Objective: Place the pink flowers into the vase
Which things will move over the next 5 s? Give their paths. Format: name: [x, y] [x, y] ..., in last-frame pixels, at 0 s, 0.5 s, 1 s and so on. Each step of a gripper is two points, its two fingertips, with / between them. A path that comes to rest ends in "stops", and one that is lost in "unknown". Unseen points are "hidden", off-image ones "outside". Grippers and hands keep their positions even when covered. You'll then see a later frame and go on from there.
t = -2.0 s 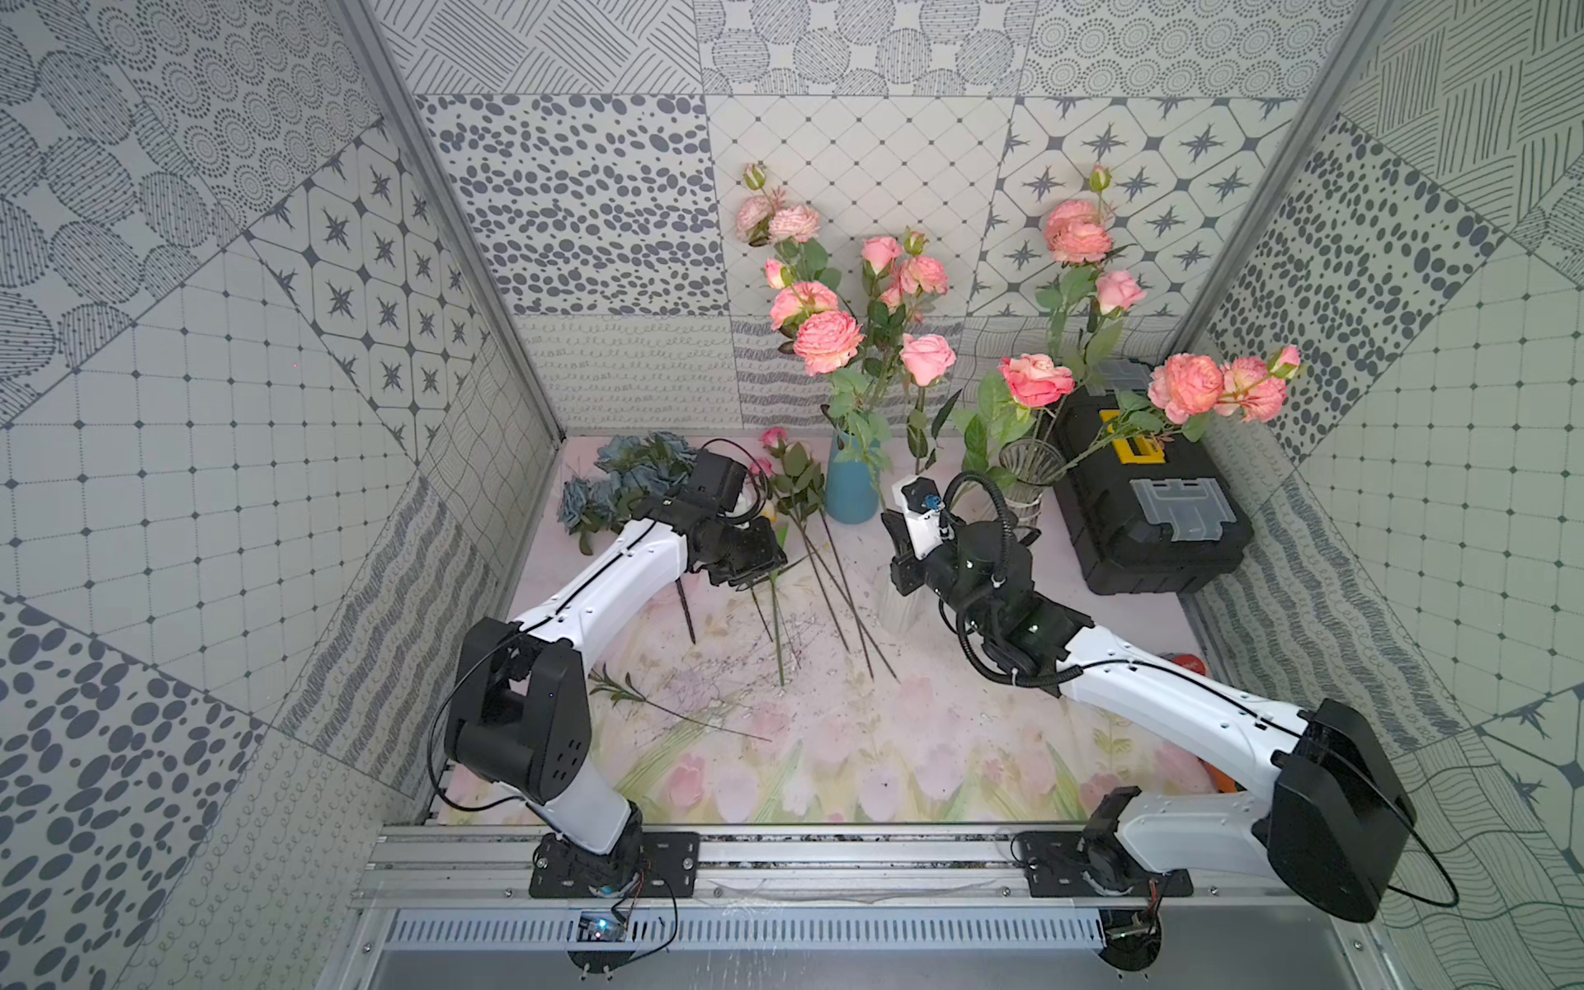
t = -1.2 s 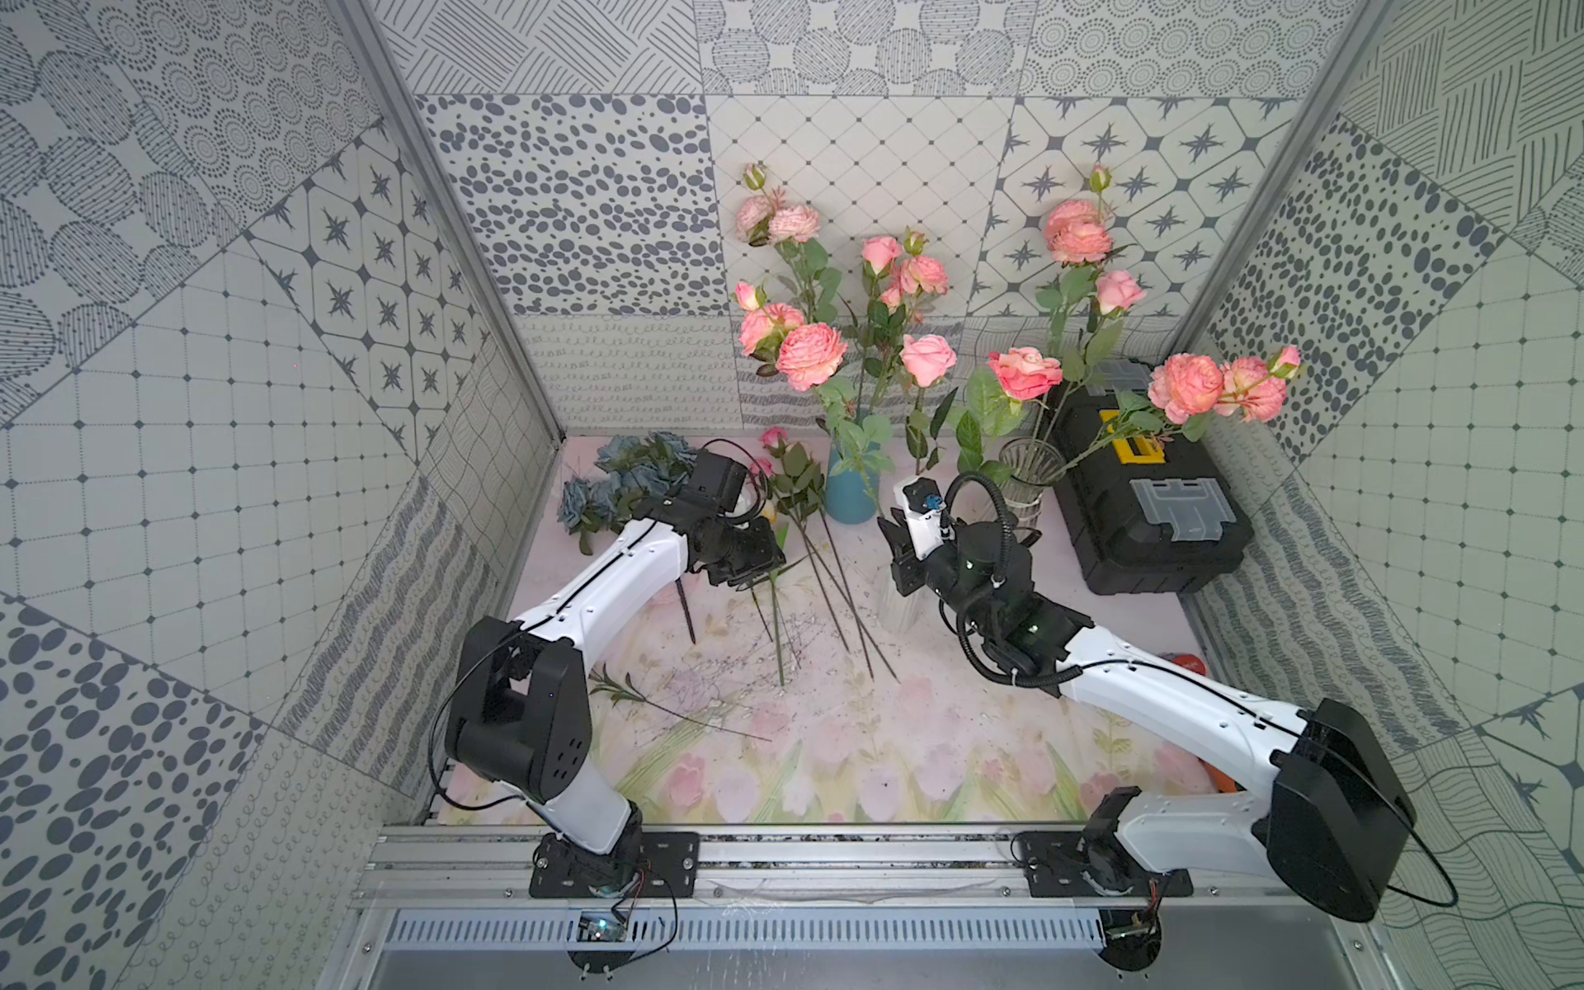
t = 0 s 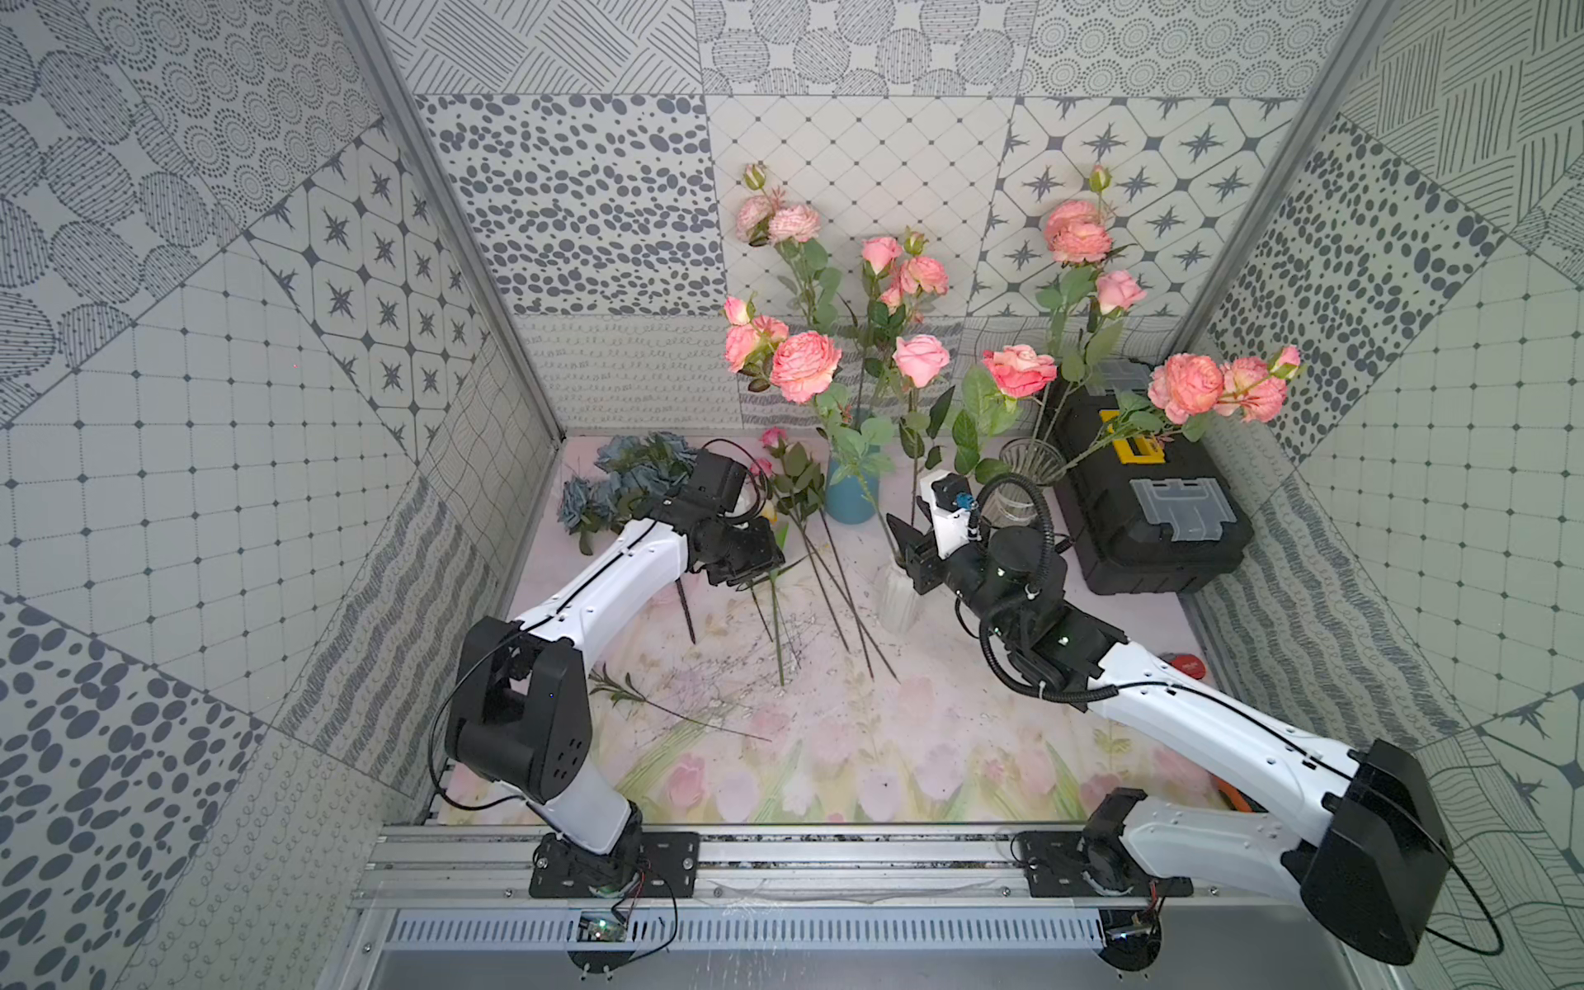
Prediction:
robot's left gripper: [765, 569]/[785, 560] [757, 559]/[778, 551] [738, 542]/[761, 533] [684, 560]/[715, 547] [613, 588]/[674, 553] [593, 590]/[654, 553] [589, 584]/[650, 553] [576, 594]/[638, 563] [586, 583]/[647, 558] [567, 572]/[632, 553] [584, 585]/[645, 573]
robot's right gripper: [890, 515]/[918, 500] [908, 534]/[939, 520] [964, 552]/[999, 549] [1007, 573]/[1055, 583] [1048, 573]/[1118, 600] [1058, 564]/[1126, 595] [1047, 555]/[1118, 577] [1048, 564]/[1115, 587] stops

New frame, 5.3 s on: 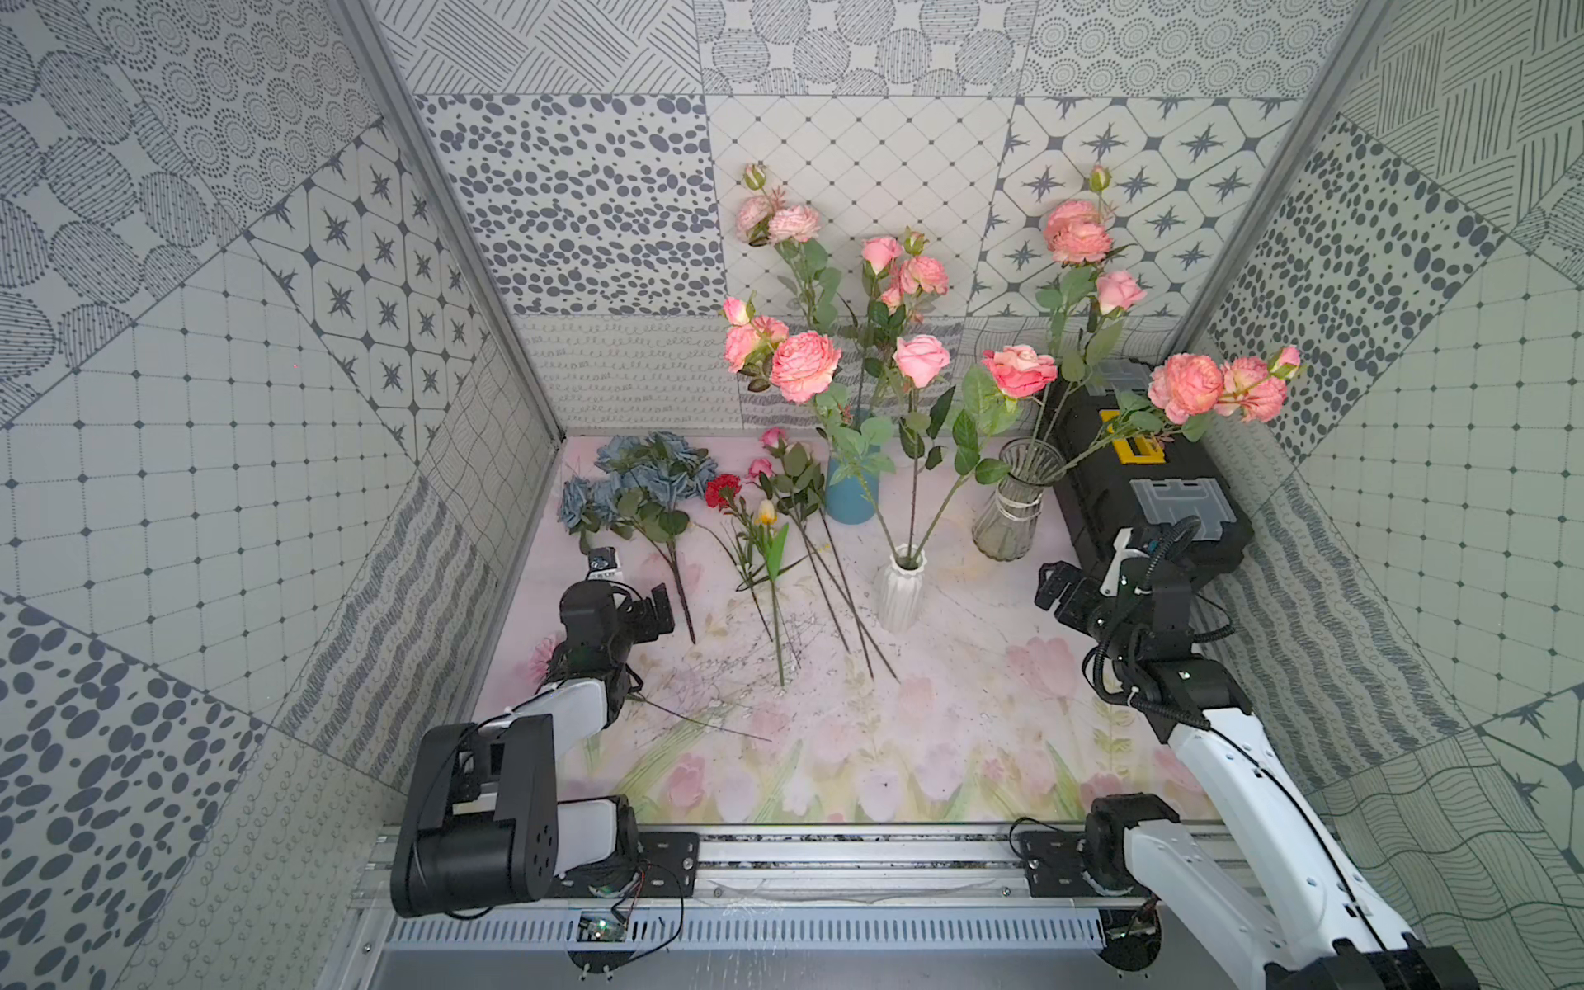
robot's left gripper: [605, 597]/[663, 588] [609, 605]/[665, 595] [625, 565]/[681, 562] stops
robot's right gripper: [1046, 568]/[1103, 595] [1048, 574]/[1104, 602] [1049, 573]/[1106, 600] [1063, 560]/[1125, 586] [1078, 536]/[1140, 563] [1087, 535]/[1148, 561] [1082, 559]/[1145, 579] [1066, 587]/[1127, 605] [1046, 584]/[1106, 598] [1017, 569]/[1077, 573] [1016, 558]/[1075, 562]

